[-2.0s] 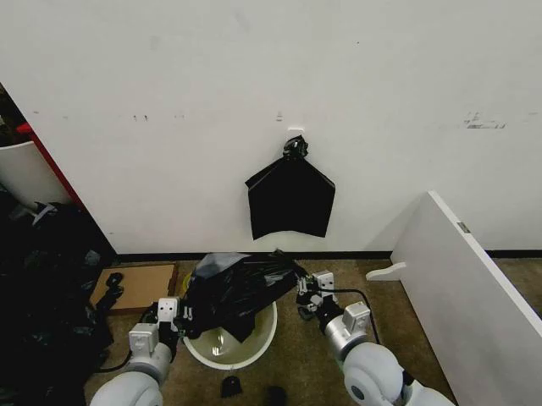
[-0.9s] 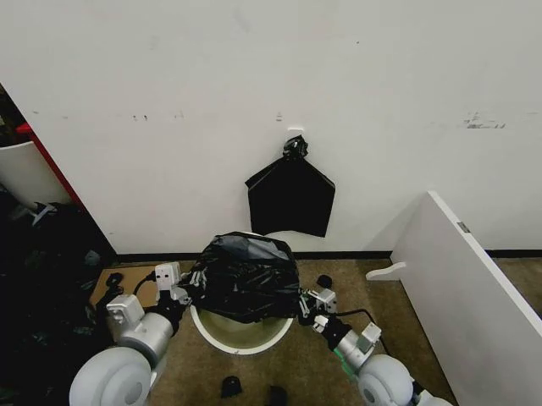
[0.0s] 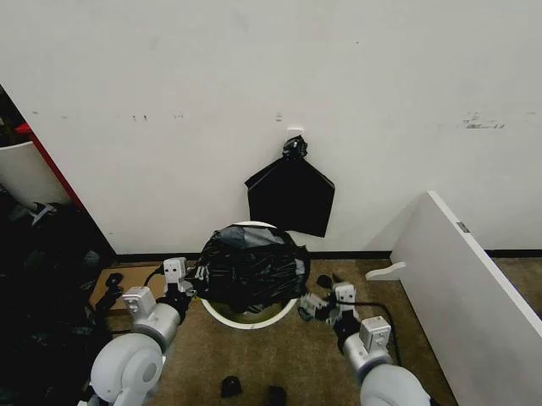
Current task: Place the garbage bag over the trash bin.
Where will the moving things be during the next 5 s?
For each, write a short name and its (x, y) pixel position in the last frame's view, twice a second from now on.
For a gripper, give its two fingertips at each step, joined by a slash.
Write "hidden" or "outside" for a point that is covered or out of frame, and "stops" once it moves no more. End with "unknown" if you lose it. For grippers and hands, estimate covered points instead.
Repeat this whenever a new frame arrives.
black garbage bag: (252, 268) (252, 266) (252, 265) (252, 266) (247, 262) (250, 264) (252, 270) (248, 277) (239, 285) (241, 287) (245, 285)
white trash bin: (250, 276) (248, 273) (248, 272) (249, 272) (244, 263) (248, 258) (258, 256) (258, 260) (244, 270) (246, 271) (251, 270)
robot's left gripper: (208, 254)/(210, 254) (203, 251)/(204, 251) (210, 246)/(211, 246) (210, 245)/(211, 246) (199, 240)/(200, 240) (203, 236)/(204, 235) (209, 235)/(211, 234) (212, 250)/(213, 250) (200, 251)/(202, 251) (202, 253)/(203, 253) (209, 249)/(210, 249)
robot's right gripper: (331, 276)/(302, 280) (325, 272)/(291, 279) (302, 258)/(280, 277) (289, 274)/(283, 281) (281, 287)/(281, 287) (292, 316)/(292, 316) (284, 318)/(284, 318) (297, 289)/(297, 289) (308, 303)/(308, 318) (307, 251)/(294, 289) (266, 260)/(246, 282)

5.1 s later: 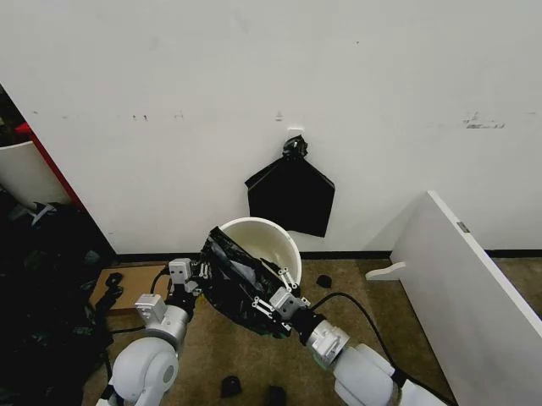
black garbage bag: (246, 285) (244, 284) (245, 292) (248, 298) (252, 293) (258, 286) (251, 273) (244, 257) (243, 251) (247, 250) (251, 249)
white trash bin: (252, 270) (250, 272) (248, 285) (249, 293) (253, 290) (258, 284) (251, 271) (244, 256) (243, 250) (247, 250) (251, 249)
robot's left gripper: (209, 249)/(210, 249) (208, 249)/(210, 249) (207, 259)/(209, 259) (207, 270)/(208, 270) (210, 252)/(211, 252) (214, 248)/(215, 248) (206, 244)/(207, 244) (199, 236)/(201, 236) (201, 235)/(202, 235) (200, 234)/(201, 234) (206, 235)/(207, 234)
robot's right gripper: (263, 261)/(245, 280) (254, 272)/(251, 275) (260, 246)/(260, 246) (280, 239)/(279, 239) (295, 253)/(295, 253) (294, 235)/(293, 237) (325, 222)/(309, 226) (346, 266)/(320, 255) (314, 289)/(293, 281) (303, 285)/(296, 282) (302, 283)/(302, 283)

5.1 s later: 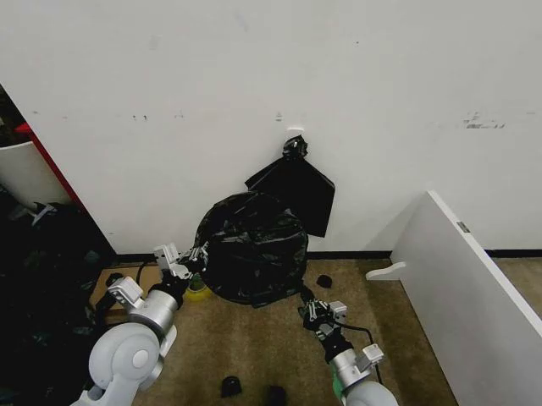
black garbage bag: (252, 249) (248, 250) (245, 251) (248, 259) (259, 270) (263, 274) (263, 279) (265, 283) (266, 286) (268, 287) (270, 290)
white trash bin: (252, 249) (248, 250) (245, 251) (248, 259) (259, 271) (263, 275) (263, 280) (265, 284) (266, 287) (268, 288) (270, 290)
robot's left gripper: (207, 235)/(209, 234) (208, 238)/(209, 238) (205, 243)/(207, 243) (201, 238)/(202, 238) (220, 252)/(221, 252) (223, 253)/(225, 253) (225, 258)/(227, 258) (219, 258)/(220, 258) (224, 263)/(225, 263) (233, 265)/(234, 265) (233, 266)/(234, 267)
robot's right gripper: (301, 284)/(301, 284) (317, 282)/(307, 289) (371, 266)/(342, 260) (285, 267)/(267, 270) (264, 282)/(264, 282) (269, 275)/(269, 275) (274, 274)/(274, 274) (286, 275)/(286, 275) (259, 278)/(259, 278) (265, 270)/(264, 270) (265, 266)/(265, 266)

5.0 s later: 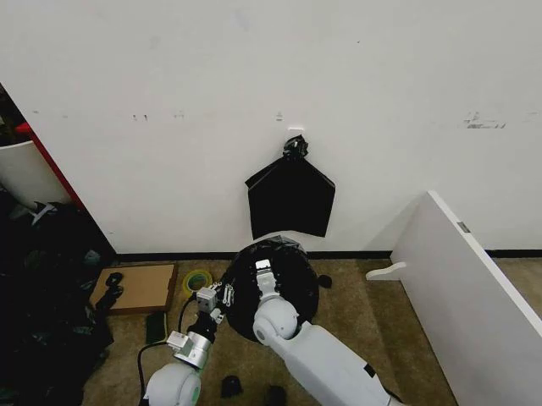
black garbage bag: (270, 290) (268, 291) (263, 283) (265, 279) (267, 279) (267, 280) (265, 279) (263, 277) (267, 299) (271, 310) (275, 314)
white trash bin: (270, 290) (268, 291) (263, 284) (265, 280) (267, 280) (267, 281) (265, 280) (263, 278) (268, 295) (273, 303) (276, 308)
robot's left gripper: (233, 266)/(234, 267) (231, 266)/(232, 266) (226, 261)/(227, 261) (227, 258)/(228, 258) (229, 256)/(230, 257) (227, 257)/(228, 257) (230, 262)/(231, 262) (225, 255)/(226, 256) (231, 270)/(232, 271) (235, 274)/(236, 275) (239, 279)/(240, 280)
robot's right gripper: (265, 266)/(265, 266) (274, 263)/(274, 263) (256, 287)/(256, 287) (264, 290)/(264, 290) (273, 269)/(273, 269) (258, 263)/(258, 263) (262, 242)/(262, 242) (257, 255)/(251, 258) (281, 229)/(254, 239) (325, 240)/(292, 253) (326, 239)/(297, 249)

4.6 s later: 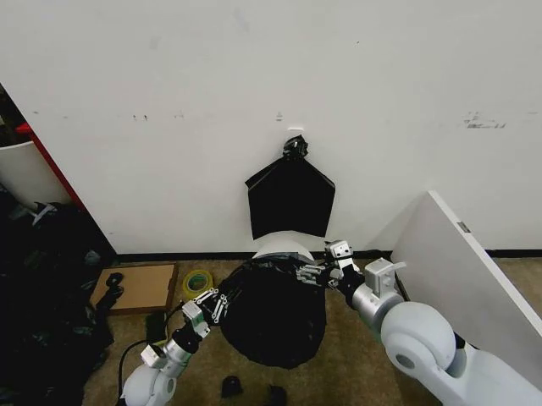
black garbage bag: (272, 310) (276, 316) (263, 294) (248, 273) (251, 277) (249, 276) (249, 275) (250, 273) (241, 294) (238, 305) (237, 305)
white trash bin: (274, 304) (277, 309) (264, 293) (248, 275) (253, 283) (251, 282) (251, 280) (252, 278) (242, 298) (239, 308) (238, 310)
robot's left gripper: (235, 274)/(236, 275) (240, 279)/(241, 280) (226, 268)/(227, 268) (207, 268)/(208, 268) (208, 277)/(209, 277) (208, 276)/(208, 275) (210, 270)/(210, 269) (210, 273)/(211, 272) (193, 286)/(194, 285) (203, 300)/(204, 299) (195, 307)/(210, 301)
robot's right gripper: (325, 242)/(294, 254) (326, 238)/(297, 248) (338, 196)/(308, 203) (346, 263)/(309, 265) (341, 288)/(306, 291) (332, 295)/(299, 297) (331, 291)/(299, 297) (337, 285)/(302, 292) (357, 277)/(321, 274) (347, 280)/(311, 278) (345, 282)/(309, 280)

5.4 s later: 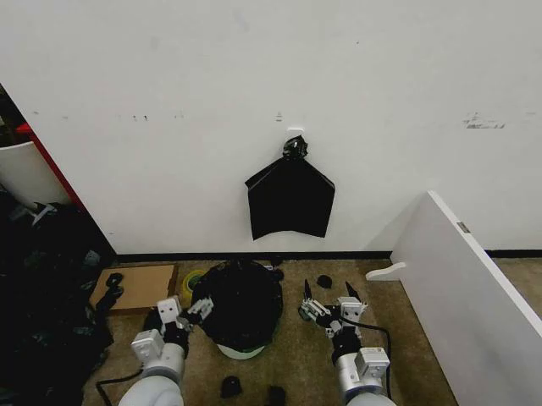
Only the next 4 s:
robot's left gripper: (174, 290)/(204, 282) (164, 246)/(205, 249) (159, 243)/(196, 242) (160, 242)/(196, 240) (159, 241)/(195, 238) (156, 236)/(192, 232) (156, 239)/(193, 236) stops
robot's right gripper: (345, 282)/(309, 280) (375, 240)/(335, 250) (422, 233)/(378, 237) (426, 240)/(382, 239) (407, 240)/(364, 242) (410, 239)/(366, 242) (410, 242)/(366, 244) (407, 245)/(363, 248) (403, 244)/(359, 248)

